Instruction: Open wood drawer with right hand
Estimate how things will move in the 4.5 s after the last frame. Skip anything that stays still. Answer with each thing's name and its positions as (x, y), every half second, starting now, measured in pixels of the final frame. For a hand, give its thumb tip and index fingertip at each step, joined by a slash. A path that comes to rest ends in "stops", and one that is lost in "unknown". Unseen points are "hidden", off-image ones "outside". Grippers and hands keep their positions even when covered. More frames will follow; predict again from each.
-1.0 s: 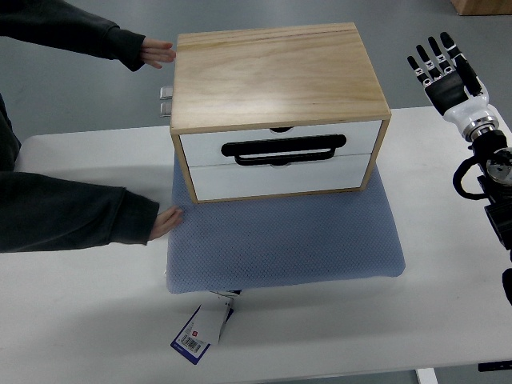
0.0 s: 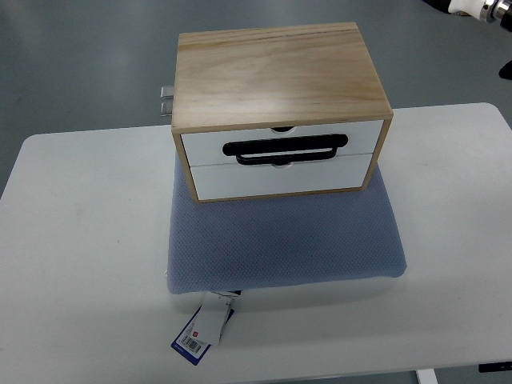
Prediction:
white-fronted wooden drawer with black handle: (281, 142) (281, 142) (281, 142) (281, 142) (281, 143) (283, 158) (286, 175) (286, 187) stops
right robot hand: outside (298, 137)/(250, 70) (290, 166)/(246, 110) (285, 191)/(246, 146) (297, 199)/(266, 155) (311, 227)/(266, 185) (325, 263)/(266, 222) (325, 260)/(258, 214) (314, 102)/(256, 42) outside

